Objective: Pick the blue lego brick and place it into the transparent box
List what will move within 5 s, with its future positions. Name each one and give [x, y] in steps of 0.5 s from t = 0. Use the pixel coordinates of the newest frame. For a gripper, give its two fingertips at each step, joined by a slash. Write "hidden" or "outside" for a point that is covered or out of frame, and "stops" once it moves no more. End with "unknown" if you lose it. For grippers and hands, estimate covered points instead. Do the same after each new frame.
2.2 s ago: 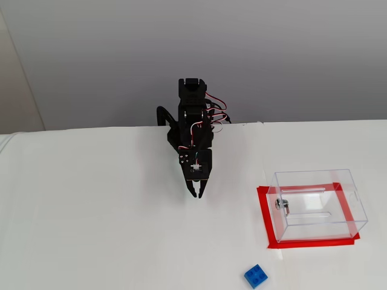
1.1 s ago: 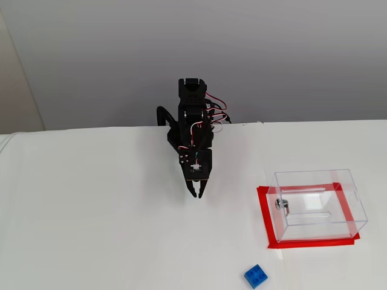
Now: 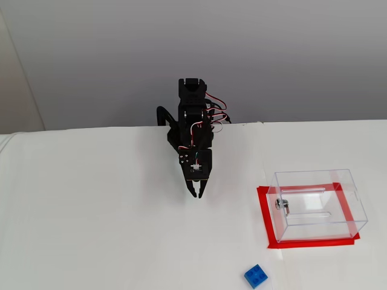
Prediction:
black robot gripper: [195, 197]/[200, 198] [195, 197]/[200, 198] [195, 197]/[200, 198] [195, 197]/[200, 198] [195, 197]/[200, 198] [195, 197]/[200, 198] [195, 196]/[200, 197] [198, 195]/[203, 196] [202, 194]/[207, 195] [212, 207]/[217, 208] [210, 225]/[229, 224]

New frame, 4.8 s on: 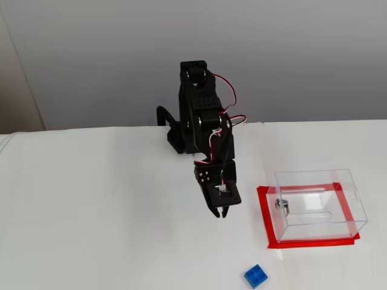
blue lego brick: [256, 276] [256, 276] [256, 276] [256, 276] [256, 276] [256, 276] [256, 276] [259, 275] [261, 275] [264, 277] [275, 269]
black robot gripper: [218, 217]/[224, 217] [198, 238]/[236, 233] [205, 254]/[246, 248] [220, 266]/[257, 257] [228, 276]/[264, 265] [230, 280]/[265, 269] [234, 285]/[268, 273] [248, 282]/[268, 273] [250, 282]/[268, 273] [253, 284]/[272, 275] [264, 276]/[282, 265]

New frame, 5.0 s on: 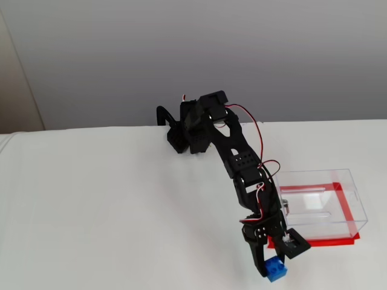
blue lego brick: [275, 269] [278, 228] [270, 184] [302, 164] [322, 175] [328, 179] [322, 198] [312, 227] stops
black robot gripper: [264, 276]/[282, 265] [267, 236]/[285, 224] [259, 193]/[277, 180] [293, 174]/[305, 159] [317, 184]/[325, 169] [323, 189]/[330, 174] [322, 192]/[331, 175] [320, 191]/[331, 174] [324, 179]/[331, 171] [312, 172]/[316, 170] [276, 174]/[280, 173]

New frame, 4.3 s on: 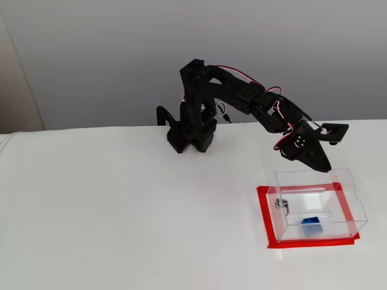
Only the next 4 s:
black robot gripper: [327, 172]/[330, 169] [291, 173]/[295, 172] [255, 175]/[259, 174] [219, 177]/[224, 177] [208, 192]/[213, 193] [200, 196]/[204, 197] [197, 196]/[202, 197] stops

